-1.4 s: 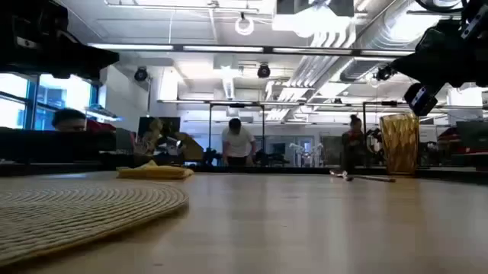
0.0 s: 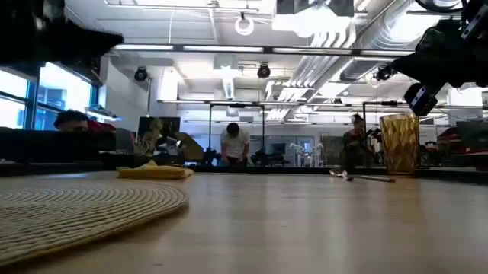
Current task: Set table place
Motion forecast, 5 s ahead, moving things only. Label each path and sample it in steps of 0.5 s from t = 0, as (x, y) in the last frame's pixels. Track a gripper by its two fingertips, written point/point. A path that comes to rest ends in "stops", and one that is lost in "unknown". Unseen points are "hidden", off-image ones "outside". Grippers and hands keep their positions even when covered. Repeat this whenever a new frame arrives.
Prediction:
copper fork: (171, 165) (171, 165) (171, 165) (171, 165) (175, 157) (179, 148) (183, 139) (216, 102) (241, 73) (237, 72) (238, 67)
left gripper: (124, 37)/(124, 41) (139, 76)/(143, 79) (155, 116)/(162, 116) (171, 155)/(181, 154) (178, 149)/(187, 148) (186, 143)/(193, 142) (194, 137)/(198, 135) (225, 100)/(230, 98) (247, 71)/(253, 68) (242, 71)/(247, 67) (245, 67)/(250, 62)
right gripper: (390, 65)/(392, 68) (390, 65)/(392, 68) (390, 65)/(392, 68) (390, 65)/(392, 68) (390, 65)/(392, 68) (390, 65)/(392, 68) (390, 65)/(392, 68) (370, 47)/(371, 50) (337, 32)/(338, 38) (275, 41)/(283, 54) (256, 53)/(263, 62)

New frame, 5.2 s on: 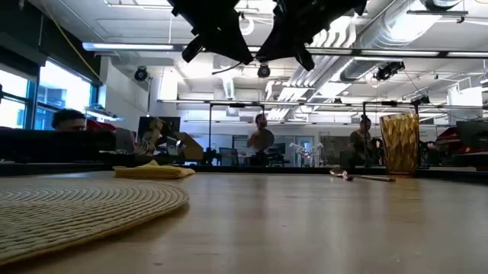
copper fork: (238, 65) (268, 102) (299, 139) (324, 169) (329, 173) stops
yellow cloth napkin: (153, 171) (153, 171) (153, 171) (153, 171) (153, 171) (153, 171) (154, 171) (161, 168) (188, 150) (252, 118) (241, 126)
left gripper: (247, 64)/(252, 59) (247, 60)/(253, 52) (247, 55)/(254, 44) (246, 51)/(255, 38) (234, 57)/(245, 45) (185, 97)/(197, 92) (133, 146)/(151, 145) (137, 161)/(146, 162) (180, 122)/(185, 121) (218, 75)/(223, 74) (233, 72)/(238, 71)
right gripper: (255, 56)/(259, 62) (276, 93)/(281, 96) (298, 130)/(303, 131) (317, 161)/(323, 160) (322, 158)/(326, 158) (305, 109)/(309, 116) (295, 77)/(298, 88) (295, 76)/(299, 88) (298, 75)/(302, 87) (311, 69)/(315, 80) (293, 72)/(295, 86)

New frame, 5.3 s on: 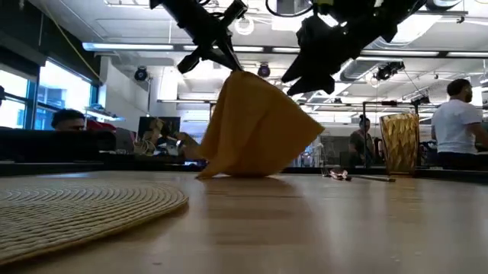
yellow cloth napkin: (256, 128) (251, 124) (259, 119) (245, 139) (231, 159) (225, 167) (233, 140) (231, 92) (258, 151) (256, 169) (255, 177)
left gripper: (237, 72)/(242, 71) (247, 60)/(252, 59) (244, 61)/(249, 59) (224, 100)/(234, 98) (203, 140)/(219, 137) (212, 160)/(220, 160) (233, 80)/(238, 79) outside outside outside outside
right gripper: (281, 81)/(287, 94) (281, 89)/(284, 94) (284, 66)/(287, 71) (293, 70)/(295, 77) (301, 73)/(303, 84) (316, 74)/(319, 86) (318, 77)/(320, 90) (310, 61)/(313, 72) (307, 69)/(310, 78) (264, 109)/(269, 119) (221, 145)/(227, 153)

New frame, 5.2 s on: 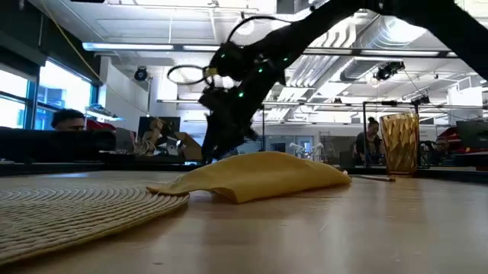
yellow cloth napkin: (255, 177) (254, 170) (242, 138) (242, 132) (245, 129) (239, 128) (222, 127) (205, 125) (177, 119) (181, 116) (181, 117)
left gripper: outside outside (144, 21)/(150, 10) (178, 73)/(188, 60) (206, 78)/(217, 65) (222, 61)/(229, 55) (209, 58)/(215, 55) (197, 45)/(202, 41) (202, 18)/(207, 13) stops
right gripper: (204, 158)/(210, 164) (222, 147)/(227, 148) (231, 65)/(237, 67) (231, 52)/(236, 54) (236, 45)/(242, 47) (246, 56)/(253, 59) (256, 72)/(265, 80) (253, 57)/(258, 66) (235, 11)/(240, 14) (224, 7)/(230, 30) (220, 8)/(227, 32)

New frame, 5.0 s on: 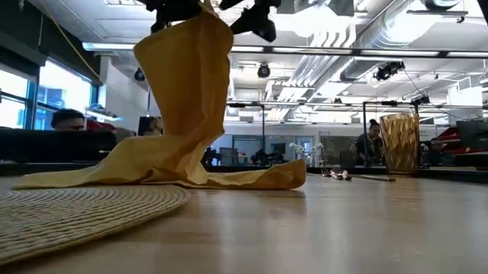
yellow cloth napkin: (181, 117) (183, 118) (189, 118) (200, 124) (201, 133) (201, 131) (202, 124) (205, 115) (209, 103) (217, 85) (224, 94)
left gripper: (204, 19)/(209, 15) (205, 22)/(209, 18) (194, 21)/(199, 17) (154, 27)/(161, 23) (200, 31)/(201, 18) (224, 24)/(231, 17) outside outside outside outside outside
right gripper: (220, 8)/(227, 32) (224, 31)/(232, 44) (226, 46)/(230, 50) (233, 31)/(237, 34) (234, 37)/(238, 41) (232, 32)/(236, 35) (242, 44)/(251, 49) (256, 62)/(270, 69) (272, 60)/(287, 66) (291, 28)/(300, 29) (302, 39)/(308, 37)

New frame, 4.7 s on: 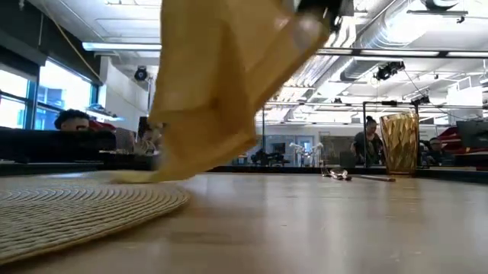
yellow cloth napkin: (220, 78) (228, 105) (236, 131) (244, 157) (246, 165) (247, 174) (248, 177) (247, 178) (246, 178) (244, 179) (238, 174)
left gripper: outside outside outside (173, 111)/(178, 109) (140, 111)/(149, 114) (106, 110)/(120, 118) (93, 129)/(118, 133) (87, 150)/(113, 150) (78, 164)/(96, 164) (68, 179)/(79, 178) (77, 155)/(84, 153)
right gripper: (299, 15)/(306, 14) (304, 54)/(310, 53) (309, 93)/(313, 92) (313, 132)/(317, 132) (332, 131)/(336, 130) (350, 129)/(355, 129) (349, 124)/(354, 126) (356, 134)/(366, 136) (378, 155)/(396, 156) (400, 175)/(427, 176) (423, 187)/(430, 187)

